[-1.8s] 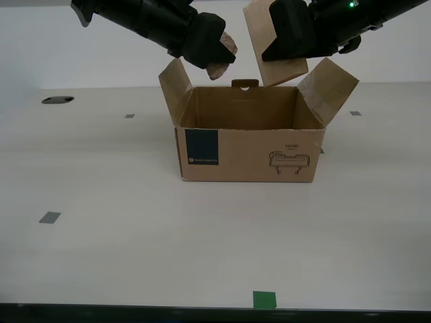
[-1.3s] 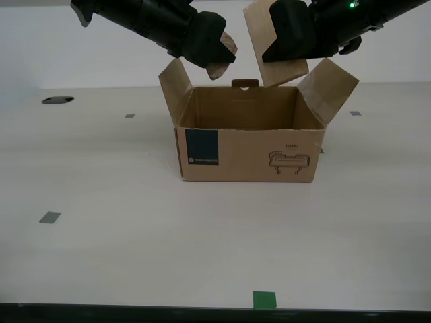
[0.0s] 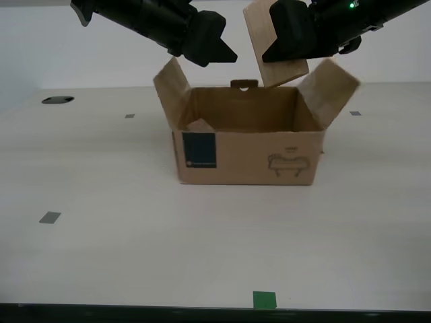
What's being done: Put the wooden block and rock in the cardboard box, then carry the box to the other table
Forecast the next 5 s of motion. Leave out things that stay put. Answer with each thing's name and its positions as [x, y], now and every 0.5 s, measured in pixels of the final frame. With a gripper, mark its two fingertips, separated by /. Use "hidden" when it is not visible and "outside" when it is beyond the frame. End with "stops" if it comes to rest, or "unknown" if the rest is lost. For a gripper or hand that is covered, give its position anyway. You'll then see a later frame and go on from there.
cardboard box: [249, 129] [240, 131] stops
wooden block: [276, 42] [257, 126] [242, 129] stops
left gripper: [236, 59]/[229, 56] [238, 60]/[227, 56] [238, 59]/[224, 54] outside outside outside [157, 11]/[194, 0] [152, 13]/[189, 0] [141, 16]/[180, 0] [138, 15]/[177, 0] [137, 15]/[176, 0]
right gripper: [263, 59]/[265, 56] [259, 59]/[267, 55] [256, 59]/[269, 54] outside outside outside outside outside outside outside [356, 4]/[403, 11]

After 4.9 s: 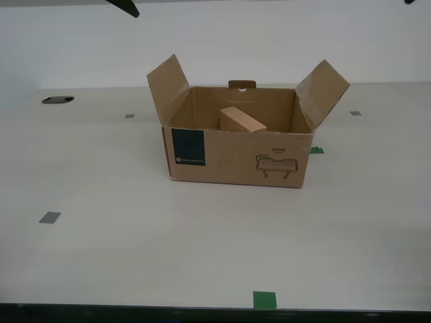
left gripper: [137, 15]/[176, 0] [137, 15]/[176, 0] [137, 15]/[176, 0] [137, 15]/[176, 0] [138, 15]/[177, 0] [139, 15]/[177, 0] [139, 15]/[177, 0] [139, 17]/[177, 0] [139, 42]/[177, 24] [147, 67]/[183, 53] [151, 78]/[186, 68]
right gripper: [360, 0]/[407, 3] [346, 14]/[393, 35] [335, 25]/[380, 49] [320, 50]/[362, 73] [310, 69]/[350, 91] [300, 78]/[338, 102] [296, 78]/[332, 103] [290, 80]/[327, 104] [286, 81]/[323, 105] [286, 85]/[325, 110] [288, 94]/[326, 118]

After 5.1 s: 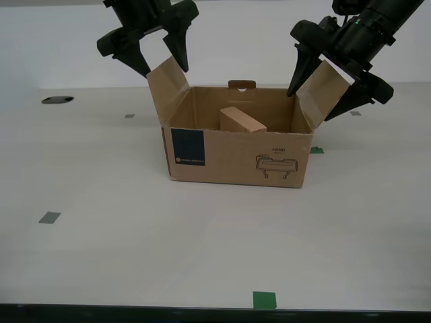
cardboard box: [240, 129] [240, 129] [240, 129] [240, 129] [240, 129] [240, 129] [240, 129] [240, 129] [236, 129] [236, 129] [236, 120]
wooden block: [242, 129] [242, 129] [242, 129] [242, 129] [242, 129] [242, 129] [242, 129] [242, 129] [239, 129] [239, 129] [238, 120]
left gripper: [152, 81]/[187, 71] [153, 87]/[189, 79] [154, 94]/[191, 87] [155, 101]/[192, 94] [156, 102]/[192, 95] [156, 102]/[193, 95] [160, 102]/[193, 96] [167, 100]/[184, 97] [173, 100]/[178, 99] [174, 100]/[178, 100] [174, 89]/[178, 88]
right gripper: [288, 96]/[326, 120] [287, 93]/[325, 118] [286, 91]/[324, 116] [286, 90]/[323, 115] [284, 88]/[321, 112] [283, 87]/[320, 111] [288, 90]/[317, 109] [295, 95]/[309, 104] [301, 100]/[305, 103] [302, 100]/[305, 102] [302, 92]/[306, 95]

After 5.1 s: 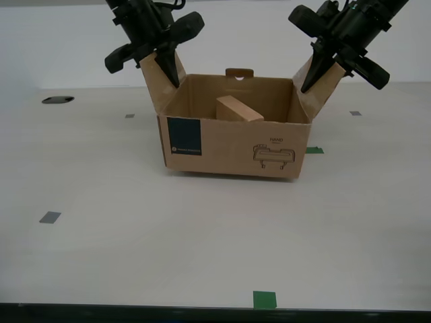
cardboard box: [236, 119] [233, 102] [233, 101] [235, 98] [238, 93] [238, 93] [237, 94] stops
wooden block: [238, 118] [234, 101] [233, 101] [234, 97] [236, 92] [236, 92] [236, 93] stops
left gripper: [174, 88]/[178, 87] [170, 67]/[174, 65] stops
right gripper: [302, 92]/[306, 94] [300, 79]/[304, 81] [300, 75]/[303, 77] [301, 68]/[304, 70] [303, 59]/[307, 61] [304, 58]/[307, 60] [304, 60]/[307, 62] [306, 63]/[309, 65] stops

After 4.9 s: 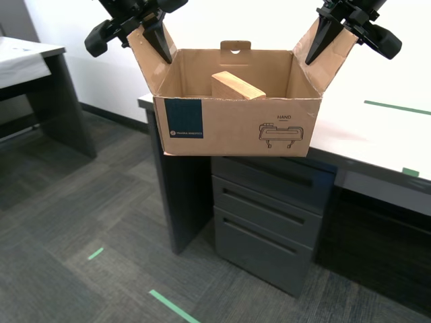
cardboard box: [238, 97] [238, 97] [239, 97] [239, 100] [237, 103] [236, 106] [236, 106] [238, 105] stops
wooden block: [237, 95] [237, 95] [238, 95] [238, 98] [237, 101] [235, 104] [235, 105] [236, 103] stops
left gripper: [166, 65]/[170, 63] [167, 65]/[171, 63] [167, 66]/[171, 64] [167, 68]/[171, 66] [164, 72]/[168, 70] [161, 76]/[165, 74] [161, 77]/[165, 75] [163, 75]/[167, 73] stops

